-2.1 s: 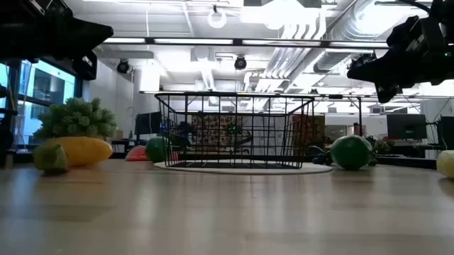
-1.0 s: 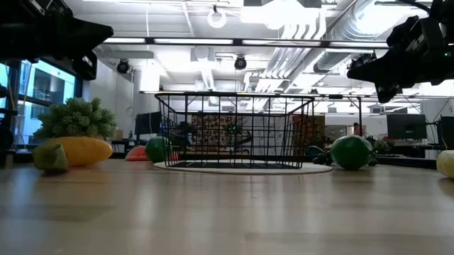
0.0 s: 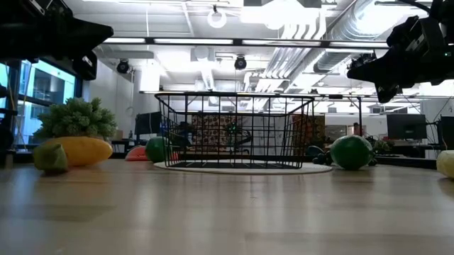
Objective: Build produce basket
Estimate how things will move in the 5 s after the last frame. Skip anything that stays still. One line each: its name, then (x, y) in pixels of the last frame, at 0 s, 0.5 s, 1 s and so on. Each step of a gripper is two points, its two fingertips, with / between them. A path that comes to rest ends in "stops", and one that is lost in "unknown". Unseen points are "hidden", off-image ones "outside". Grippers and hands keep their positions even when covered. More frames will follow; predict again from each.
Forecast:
robot's left gripper: (114, 32)/(114, 32) (114, 32)/(114, 32) (114, 32)/(114, 32) (114, 32)/(114, 32) (114, 32)/(114, 32) (114, 32)/(114, 32) (114, 32)/(114, 32) (112, 1)/(112, 1) outside outside outside
robot's right gripper: (347, 76)/(347, 76) (347, 76)/(347, 76) (347, 76)/(347, 76) (347, 76)/(347, 76) (352, 24)/(352, 24) (339, 7)/(339, 24) (321, 18)/(325, 35) (330, 29)/(333, 44) (334, 23)/(335, 37) (338, 15)/(339, 30) (370, 38)/(370, 55)

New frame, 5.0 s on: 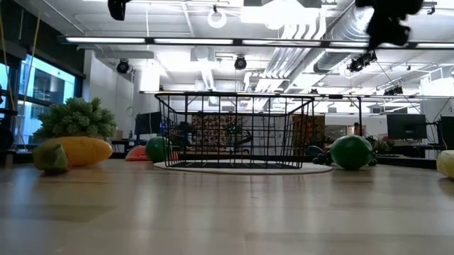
yellow corn cob: (450, 164) (450, 164) (450, 164) (450, 164) (451, 164) hidden (423, 76) (378, 50) (304, 6) (294, 10) (278, 25)
robot's left gripper: outside outside outside (158, 0)/outside (158, 0)/outside (158, 0)/outside (158, 0)/outside outside outside outside outside
robot's right gripper: (370, 38)/(370, 55) (439, 101)/outside (433, 138)/outside (434, 159)/outside (435, 178)/outside (440, 178)/outside (417, 132)/(435, 136) outside outside outside (257, 2)/(258, 11)

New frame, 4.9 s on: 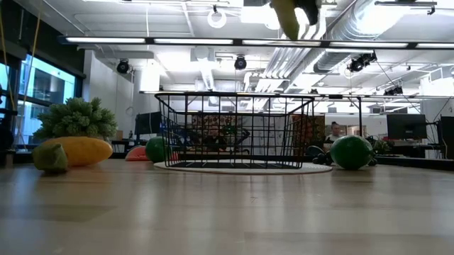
yellow corn cob: (285, 13) (250, 72) (239, 122) (243, 136) (241, 140) (235, 154) stops
robot's right gripper: outside/(270, 5) (238, 71)/(238, 74) (240, 132)/(237, 132) (241, 143)/(240, 141) (238, 142)/(237, 140) (240, 127)/(236, 125) (273, 78)/(271, 85) (283, 9)/(286, 32) outside/(284, 11) outside/(287, 17) outside

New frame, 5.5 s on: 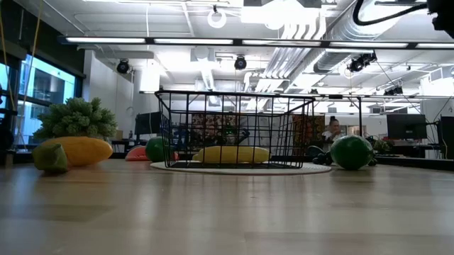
small green lime: hidden hidden hidden hidden hidden hidden (319, 29) (239, 31) hidden hidden (256, 105)
robot's right gripper: outside outside outside outside outside outside (314, 27)/(315, 49) (234, 3)/(235, 21) outside (236, 10)/(241, 25) (252, 111)/(262, 113)

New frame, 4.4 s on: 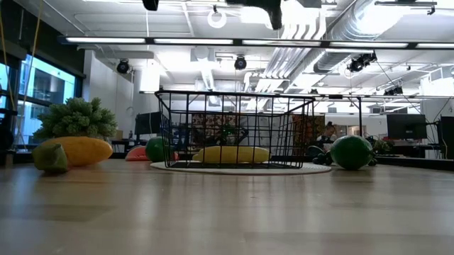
small green lime: hidden (255, 94) (260, 140) (261, 145) (265, 154) stops
robot's right gripper: outside/(236, 2) (248, 94)/(258, 99) (253, 141)/(264, 141) (253, 142)/(264, 141) (256, 143)/(272, 139) (258, 94)/(270, 94) (287, 14)/(295, 38) outside/(301, 1) outside/(302, 6) (358, 94)/(381, 101) (337, 123)/(361, 131)

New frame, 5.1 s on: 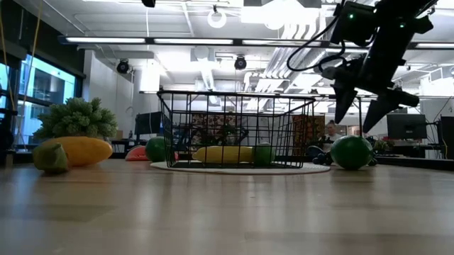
dark green avocado: (351, 152) (351, 152) (353, 152) (360, 146) (369, 130) (378, 114) (337, 47) (304, 0) (284, 22) (248, 78) (238, 115)
robot's right gripper: (337, 123)/(361, 131) (338, 123)/(362, 130) (337, 131)/(368, 138) (334, 151)/(366, 155) (342, 163)/(374, 164) (366, 134)/(392, 137) outside/(304, 28) outside/(287, 3) outside/(274, 22) (225, 85)/(243, 98) (223, 134)/(248, 141)

